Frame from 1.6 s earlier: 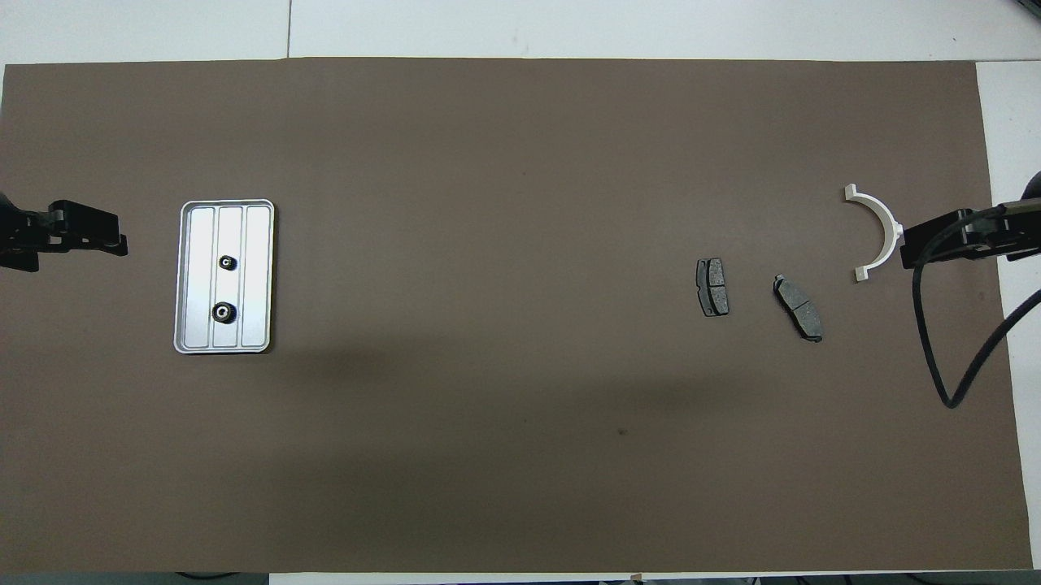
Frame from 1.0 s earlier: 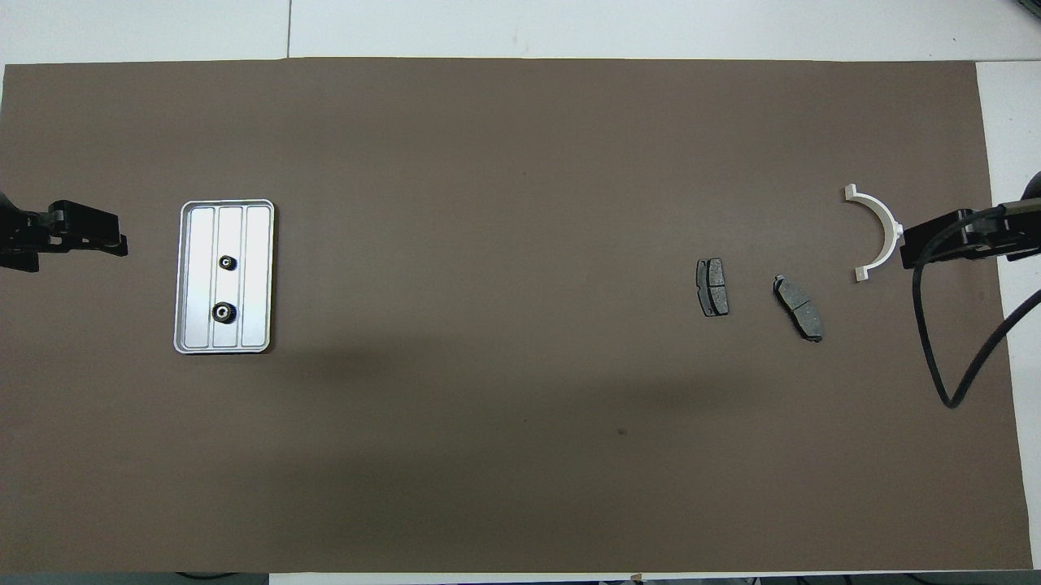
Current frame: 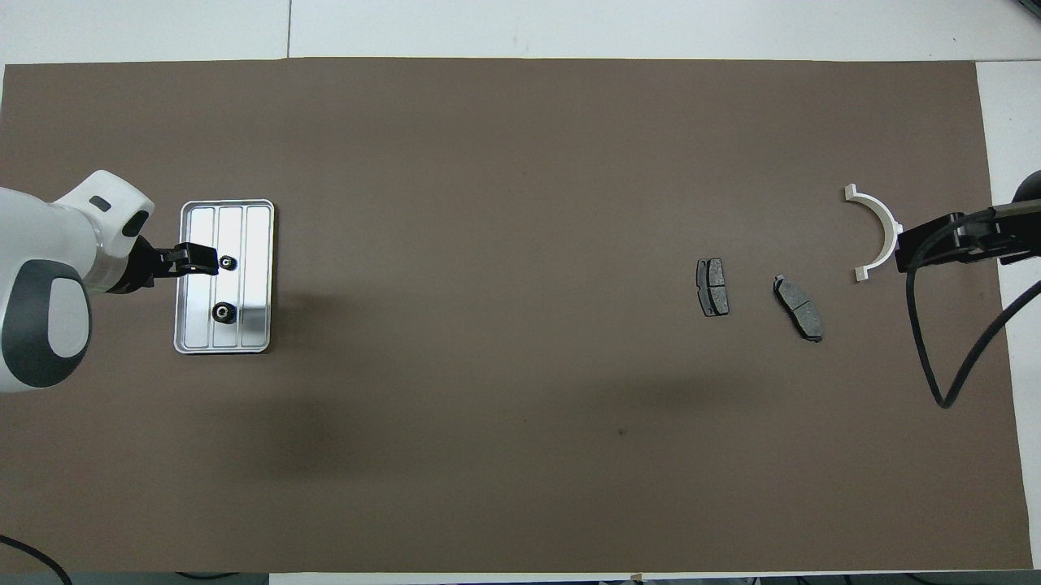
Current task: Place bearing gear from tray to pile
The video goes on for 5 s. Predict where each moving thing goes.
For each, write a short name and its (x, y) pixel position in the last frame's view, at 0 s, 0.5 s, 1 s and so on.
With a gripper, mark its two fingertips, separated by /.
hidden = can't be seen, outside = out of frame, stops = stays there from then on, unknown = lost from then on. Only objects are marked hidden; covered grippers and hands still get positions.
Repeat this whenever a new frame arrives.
larger black bearing gear: (224, 312) (224, 312) (224, 312) (224, 312) (224, 311) (250, 291) hidden hidden hidden hidden hidden
robot's left gripper: (211, 264)/(151, 277) (238, 287)/(192, 295) (239, 301)/(197, 308) (240, 304)/(200, 311) (235, 305)/(212, 309) (256, 277)/(235, 283) (396, 252)/(376, 263) (486, 247)/(468, 258) (489, 256)/(472, 267) (489, 254)/(472, 265) (478, 237)/(437, 264)
robot's right gripper: (1001, 253)/(904, 261) (989, 251)/(894, 259) (898, 200)/(813, 213) (819, 171)/(746, 180) (798, 155)/(727, 164) (769, 159)/(698, 160) (756, 155)/(686, 155) (756, 154)/(687, 154) (755, 157)/(687, 158) (751, 160)/(683, 159) (714, 171)/(648, 170)

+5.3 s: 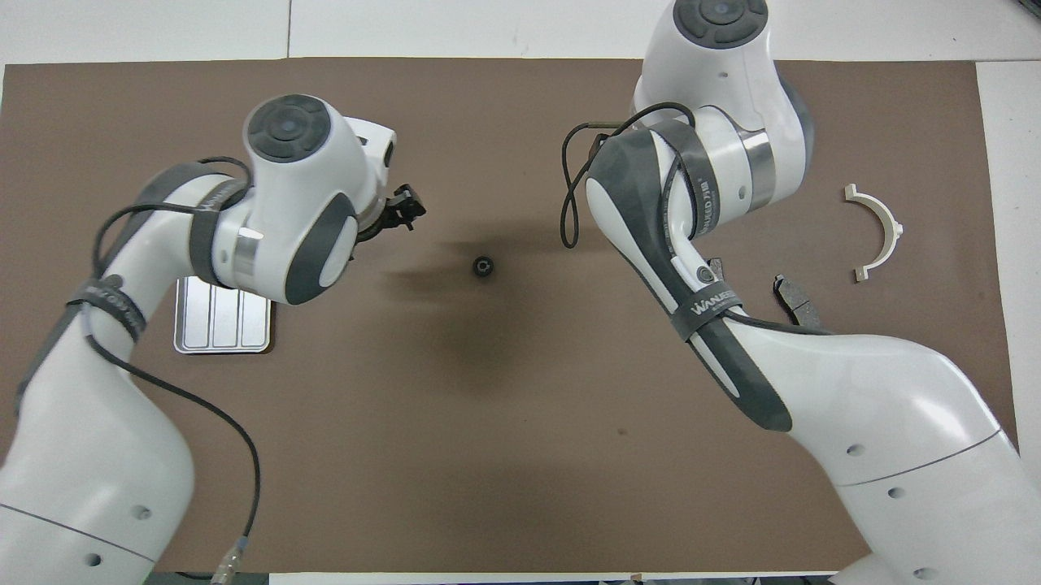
robot's left gripper: (406, 222)/(353, 251) (263, 231)/(209, 246) (235, 246)/(199, 253) (233, 254)/(204, 259) (238, 254)/(209, 260) (241, 257)/(212, 263) (236, 258)/(222, 261) (220, 258)/(206, 261) (224, 245)/(209, 251) (346, 235)/(332, 244) (467, 246)/(455, 254)
robot's right gripper: (674, 183)/(610, 178) (590, 212)/(531, 197) (539, 247)/(482, 233) (509, 269)/(455, 256) (508, 266)/(459, 255) (504, 269)/(458, 259) (503, 266)/(464, 258) (493, 262)/(473, 258) (518, 245)/(498, 241) (615, 172)/(593, 171) (694, 139)/(672, 141)

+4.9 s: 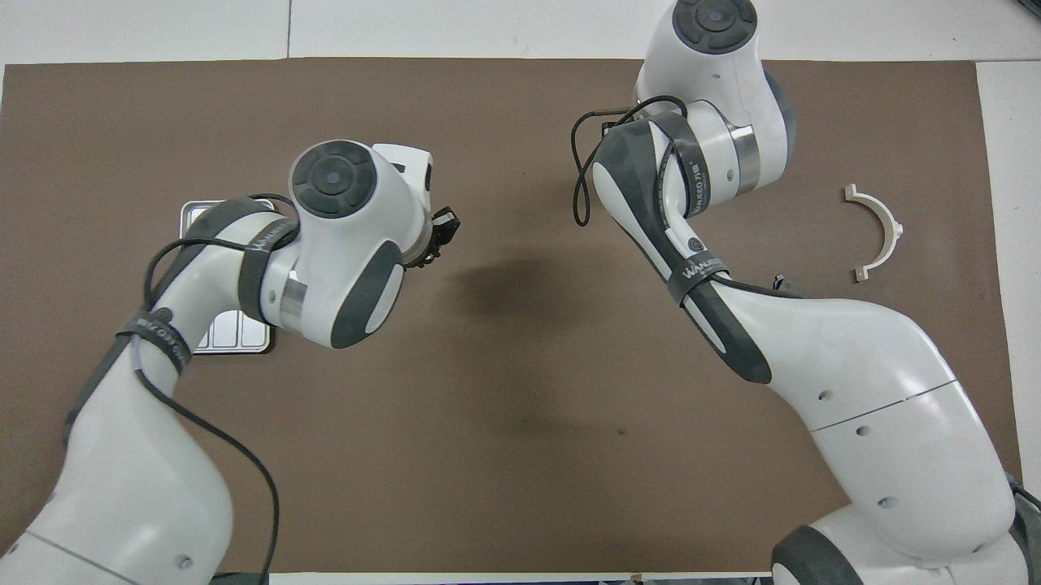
robot's left gripper: (465, 244)/(453, 253) (471, 245)/(460, 254) (478, 239)/(452, 259) (365, 202)/(310, 239) (154, 248)/(76, 278) (124, 268)/(44, 293) (107, 265)/(29, 290) (115, 263)/(35, 284) stops
robot's right gripper: (683, 143)/(661, 144) (739, 131)/(718, 134) (745, 134)/(725, 137) (743, 137)/(724, 140) (745, 139)/(720, 143) (741, 144)/(684, 148) (595, 198)/(536, 185) (523, 245)/(468, 226) (498, 265)/(447, 245) (495, 266)/(449, 249) (487, 263)/(454, 250)

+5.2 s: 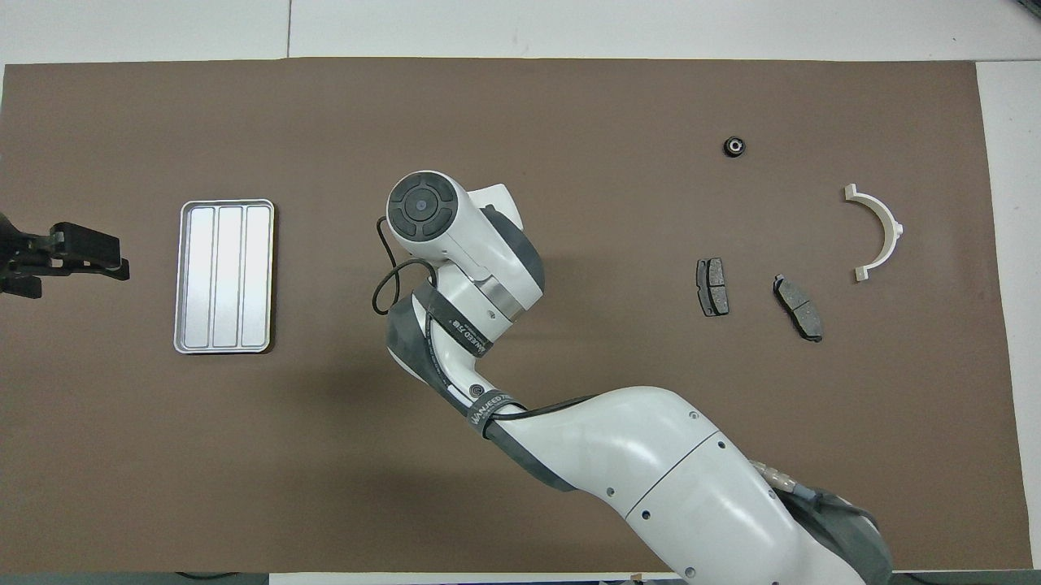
robot's right gripper: (477, 258)/(462, 252) (485, 249)/(472, 245) (605, 168)/(589, 167) (723, 130)/(707, 132) (783, 116)/(768, 119) (775, 123)/(761, 125) (781, 125)/(767, 127) (794, 121)/(759, 126) (839, 114)/(775, 124) (949, 132)/(862, 146) (1032, 180)/(932, 193)

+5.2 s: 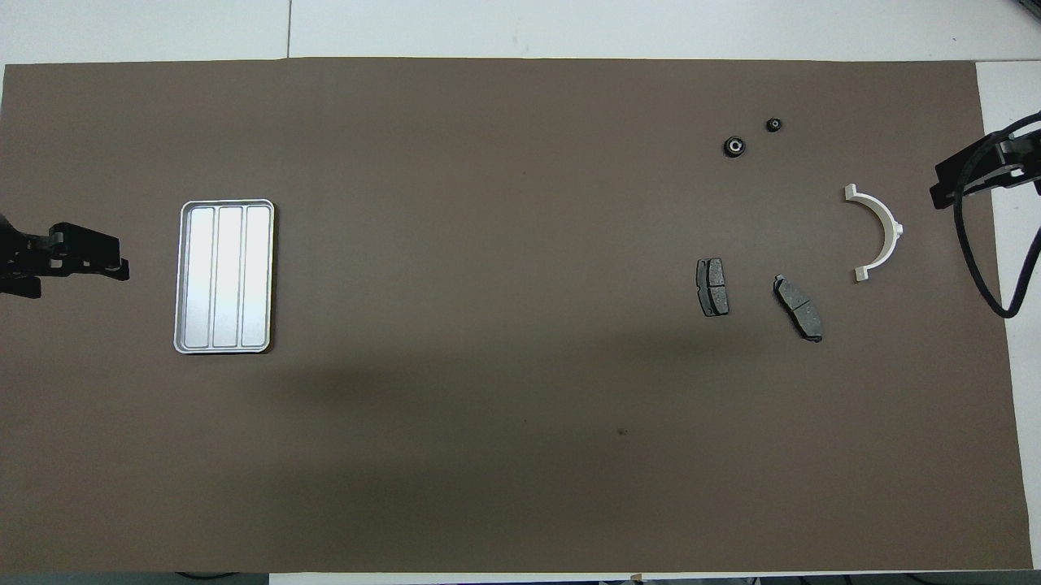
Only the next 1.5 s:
robot's right gripper: (1037, 184)/(940, 197) outside/(946, 193) (1036, 235)/(936, 252) (1009, 254)/(915, 268)

